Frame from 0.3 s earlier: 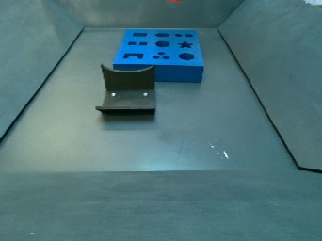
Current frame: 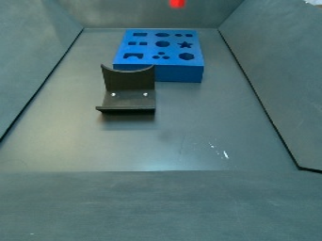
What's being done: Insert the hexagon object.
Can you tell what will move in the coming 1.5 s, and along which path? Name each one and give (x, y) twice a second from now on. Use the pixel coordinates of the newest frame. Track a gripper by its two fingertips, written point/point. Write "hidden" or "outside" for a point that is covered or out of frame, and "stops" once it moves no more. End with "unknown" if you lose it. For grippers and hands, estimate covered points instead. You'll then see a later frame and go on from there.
red hexagon peg: (179, 0) (186, 11) (187, 25) (200, 32)
blue shape board: (159, 54) (159, 54) (159, 54) (166, 55)
robot gripper: outside outside (179, 7)/(199, 8) (191, 22)/(211, 23)

